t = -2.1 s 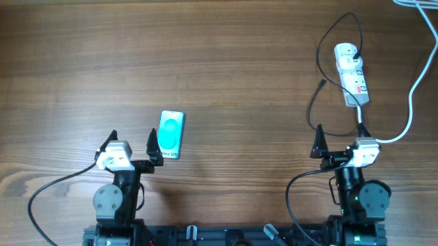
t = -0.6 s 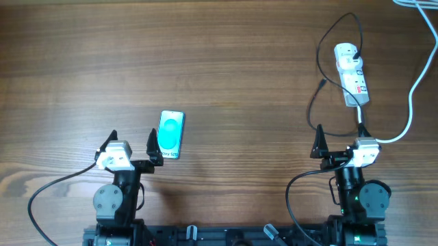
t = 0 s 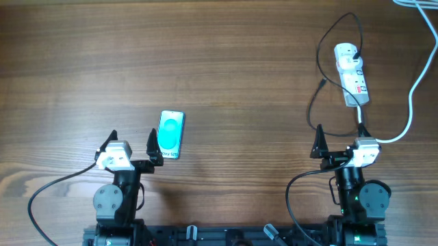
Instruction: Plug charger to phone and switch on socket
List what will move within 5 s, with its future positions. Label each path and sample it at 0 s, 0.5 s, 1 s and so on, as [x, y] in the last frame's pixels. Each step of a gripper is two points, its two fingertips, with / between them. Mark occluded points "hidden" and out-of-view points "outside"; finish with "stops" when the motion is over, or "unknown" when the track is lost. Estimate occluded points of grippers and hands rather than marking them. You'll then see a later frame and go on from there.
blue-screen smartphone: [170, 135] [170, 135] [170, 135] [170, 135] [170, 135] [170, 135] [170, 135] [170, 134] [170, 134] [175, 135] [181, 131]
robot's left gripper: [117, 132]/[152, 130] [117, 132]/[152, 130] [124, 135]/[159, 136] [126, 111]/[162, 112] [153, 100]/[188, 103] [159, 111]/[192, 113] [159, 123]/[190, 126] [156, 137]/[186, 141] [162, 135]/[181, 137] [162, 139]/[181, 137] [173, 139]/[191, 135]

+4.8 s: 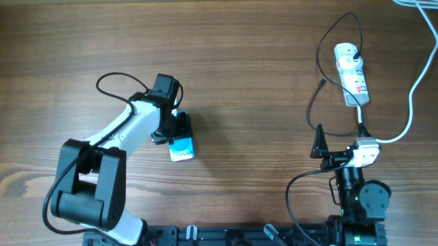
blue-screen smartphone: [179, 135] [183, 125] [188, 116] [191, 121] [195, 125] [203, 123] [211, 120] [220, 117] [209, 110] [194, 100] [212, 107]
robot's left gripper: [172, 139]/[190, 135] [175, 130]/[193, 124] [180, 120]/[198, 114] [180, 122]/[198, 116] [187, 124]/[206, 115] [208, 133]/[221, 117] [216, 129]/[226, 110] [216, 126]/[227, 108] [209, 115]/[222, 101] [187, 106]/[203, 92] [205, 112]/[222, 99]
robot's right gripper: [320, 126]/[358, 124] [320, 126]/[358, 124] [320, 126]/[358, 124] [320, 126]/[358, 124] [320, 126]/[358, 124] [320, 126]/[358, 124] [320, 126]/[358, 124] [320, 126]/[358, 124] [320, 126]/[358, 124] [316, 124]/[328, 129] [281, 146]/[291, 150]

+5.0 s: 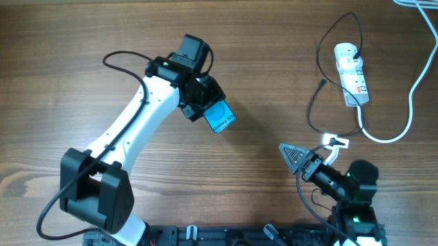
blue-screen smartphone: [212, 107] [234, 109] [256, 118] [265, 125] [262, 128] [260, 130] [249, 136] [245, 132] stops
robot's left gripper: [205, 112]/[222, 99] [227, 112]/[243, 99] [248, 122]/[266, 109] [255, 128]/[273, 115] [252, 131]/[270, 118] [250, 132]/[268, 120] [196, 108]/[220, 84] [172, 119]/[196, 94] [217, 132]/[239, 115] [236, 133]/[252, 117] [235, 126]/[246, 115]
robot's right gripper: [281, 146]/[291, 150] [275, 139]/[285, 137] [258, 130]/[270, 128] [258, 125]/[265, 126] [258, 127]/[259, 127] [257, 129]/[257, 129] [250, 138]/[250, 139] [247, 136]/[246, 137] [249, 131]/[248, 132] stops

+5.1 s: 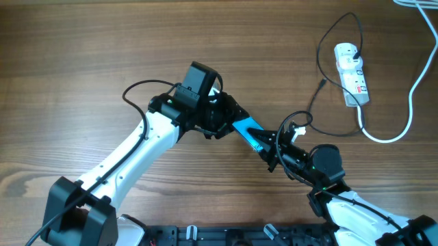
blue-screen smartphone: [244, 130] [248, 126] [250, 123] [240, 119] [228, 110] [228, 103] [227, 96] [226, 94] [225, 93] [209, 84] [203, 81]
black charger cable: [333, 82] [333, 82] [333, 82] [333, 82] [333, 82] [333, 82] [333, 82] [332, 82] [331, 81] [319, 82] [315, 84]
robot's left gripper: [237, 126]/[248, 116] [245, 115]/[245, 115] [244, 115]/[244, 115] [234, 110]/[234, 110] [220, 100]/[221, 100] [222, 103]/[222, 102] [226, 85]/[226, 85] [227, 84]/[227, 84] [226, 84]/[226, 83] [199, 71]/[199, 71] [199, 71]/[199, 71]
robot's right gripper: [248, 131]/[248, 132] [251, 125]/[250, 126] [250, 126]/[250, 127] [248, 125]/[244, 135] [252, 130]/[257, 143] [259, 140]/[275, 148] [298, 99]/[320, 114] [316, 83]/[330, 95] [307, 81]/[312, 83] [257, 102]/[266, 102] [263, 103]/[263, 103]

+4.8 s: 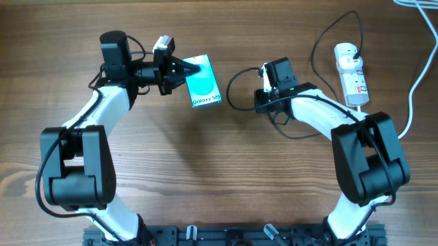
blue-screen smartphone: [203, 81] [203, 81] [203, 77] [206, 74] [211, 72] [217, 73] stops
black charger cable: [315, 83] [313, 87] [300, 94] [292, 98] [291, 95] stops
robot's left gripper: [199, 71]/[199, 71] [199, 71]/[199, 71] [198, 63]/[198, 63] [207, 63]/[207, 62] [207, 58]/[207, 58] [216, 61]/[216, 61] stops
robot's right gripper: [258, 103]/[267, 101] [264, 108]/[264, 108] [239, 140]/[239, 140] [227, 127]/[227, 127] [227, 119]/[227, 119] stops

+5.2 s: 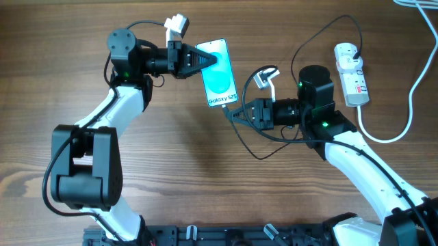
blue-screen smartphone: [217, 73] [214, 73] [210, 72] [208, 71] [208, 67] [208, 67] [208, 67] [209, 67] stops
robot's left gripper: [216, 61]/[216, 61] [214, 59]/[214, 59] [209, 60]/[209, 60] [206, 59]/[206, 59] [206, 55]/[206, 55] [206, 56]/[206, 56] [206, 56]/[206, 55] [208, 55]/[208, 55] [208, 55]/[208, 55] [211, 53]/[211, 53] [169, 42]/[169, 42]
robot's right gripper: [229, 115]/[229, 115] [226, 113]/[226, 113] [223, 108]/[223, 108] [221, 109]/[221, 109] [220, 114]/[220, 114] [221, 111]/[221, 111] [220, 111]/[221, 111] [220, 109]/[220, 109] [226, 106]/[226, 106] [219, 104]/[220, 104] [261, 115]/[261, 115]

